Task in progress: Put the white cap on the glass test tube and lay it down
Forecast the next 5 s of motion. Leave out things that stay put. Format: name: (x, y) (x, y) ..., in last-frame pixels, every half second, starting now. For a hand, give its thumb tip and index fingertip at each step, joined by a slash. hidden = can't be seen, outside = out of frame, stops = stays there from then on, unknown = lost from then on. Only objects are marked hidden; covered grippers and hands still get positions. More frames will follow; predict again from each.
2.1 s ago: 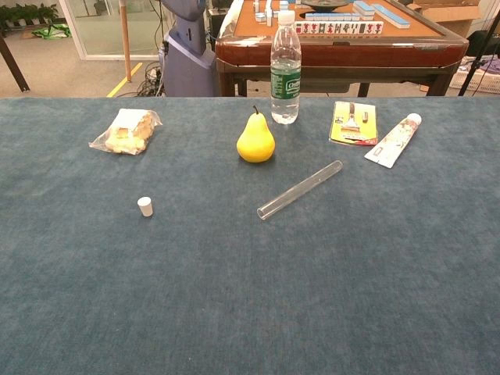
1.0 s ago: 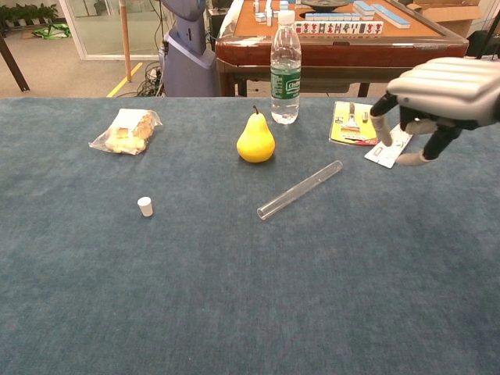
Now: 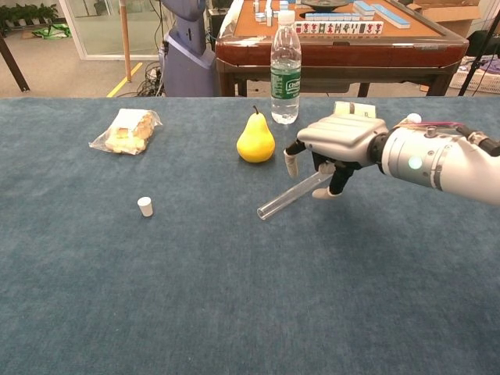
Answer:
glass test tube: (300, 190) (300, 190) (300, 190) (301, 190) (301, 182) (298, 159) (340, 102) (377, 97) (384, 103) (389, 109) (390, 112)
left robot hand: outside outside outside outside outside outside (66, 168)/(96, 135) (119, 192)/(143, 166) (137, 207)/(156, 185) (142, 210)/(155, 193) (143, 210)/(151, 198)
right robot hand: (313, 195)/(295, 177) (300, 199)/(283, 184) (299, 199)/(285, 187) (299, 200)/(288, 191) (298, 190)/(290, 182) (298, 164)/(290, 153) (337, 109)/(330, 96) (379, 101)/(368, 89) (386, 109)/(376, 95) (391, 113)/(380, 99) (392, 116)/(382, 101)

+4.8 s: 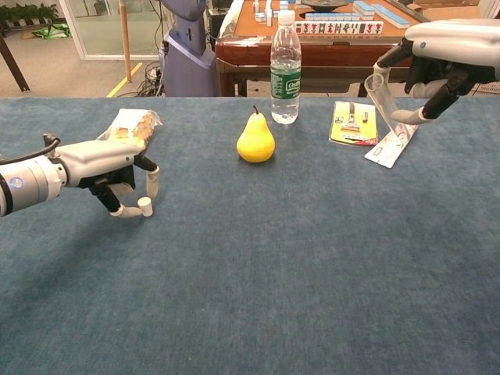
glass test tube: (389, 111) (390, 113) (392, 114) (393, 116) (361, 123) (305, 125) (258, 117) (223, 110) (207, 111) (207, 111) (208, 116)
white cap: (145, 206) (145, 206) (145, 206) (144, 198) (119, 145) (112, 69) (141, 29) (169, 21) (185, 27) (185, 35) (183, 51)
left robot hand: (142, 211)/(152, 197) (143, 210)/(151, 199) (144, 210)/(150, 200) (143, 202)/(148, 192) (116, 148)/(121, 137) (108, 71)/(114, 58) (137, 29)/(142, 17) (167, 23)/(171, 9) (182, 29)/(187, 15) (181, 38)/(188, 24) (180, 53)/(187, 40)
right robot hand: (391, 115)/(381, 101) (392, 117)/(382, 102) (393, 118)/(383, 103) (394, 120)/(384, 105) (360, 125)/(355, 113) (305, 127)/(300, 117) (257, 118)/(254, 109) (222, 109)/(220, 101) (206, 112)/(204, 103) stops

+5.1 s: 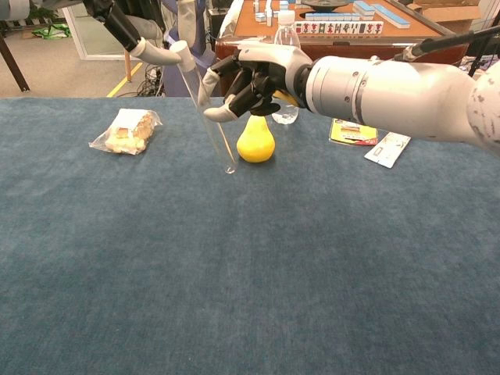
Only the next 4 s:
glass test tube: (209, 118) (216, 121) (270, 126) (280, 165) (266, 183) (256, 190) (250, 193) stops
white cap: (183, 56) (187, 59) (226, 86) (228, 146) (210, 181) (200, 201) (199, 216) stops
left robot hand: (180, 58)/(187, 45) (178, 63)/(200, 45) (140, 66)/(174, 11) (108, 81)/(147, 19) (95, 93)/(135, 32) (87, 101)/(127, 40) (66, 102)/(100, 40) (9, 104)/(39, 41) outside
right robot hand: (205, 113)/(202, 105) (209, 112)/(209, 105) (261, 121)/(257, 114) (267, 165)/(263, 159) (250, 187)/(247, 180) (245, 189)/(238, 177) (269, 163)/(256, 144) (370, 108)/(357, 95) (485, 101)/(473, 85)

